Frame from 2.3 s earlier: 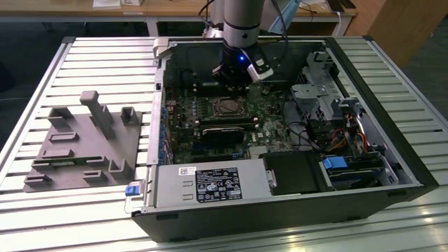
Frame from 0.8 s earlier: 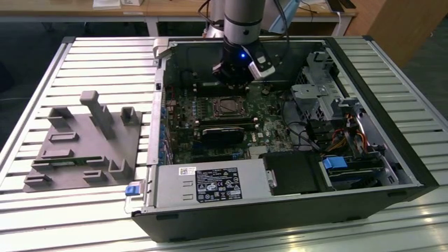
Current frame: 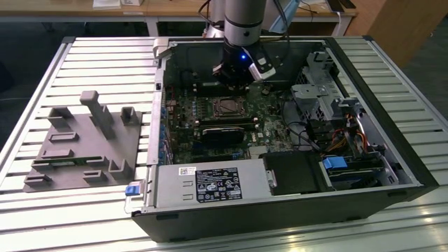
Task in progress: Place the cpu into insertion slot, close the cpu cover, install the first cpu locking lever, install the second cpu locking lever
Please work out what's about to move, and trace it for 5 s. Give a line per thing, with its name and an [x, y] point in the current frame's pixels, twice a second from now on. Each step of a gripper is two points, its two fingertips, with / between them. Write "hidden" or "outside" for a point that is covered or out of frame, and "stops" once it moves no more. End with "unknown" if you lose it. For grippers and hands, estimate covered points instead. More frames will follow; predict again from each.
gripper: [235, 98]/[234, 98] [235, 98]/[234, 98] [235, 99]/[235, 99] [235, 101]/[235, 101] [235, 102]/[235, 102] [236, 101]/[235, 101] [236, 97]/[236, 97] [237, 98]/[236, 98] [237, 102]/[237, 102] [238, 106]/[238, 106] [239, 110]/[239, 110]

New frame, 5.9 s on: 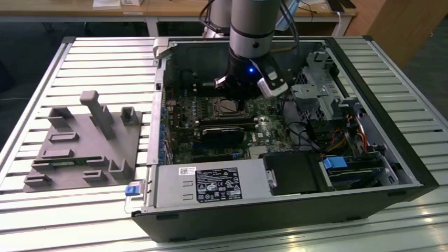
metal cpu locking lever: [237, 110] [237, 110] [237, 110] [236, 110] [235, 111] [234, 111] [232, 112] [232, 113] stops
gripper: [239, 112]/[239, 112] [239, 113]/[239, 113] [238, 114]/[238, 114] [234, 114]/[234, 114] [229, 115]/[229, 115] [226, 116]/[226, 116] [225, 117]/[225, 117] [225, 117]/[224, 117] [223, 119]/[223, 119] stops

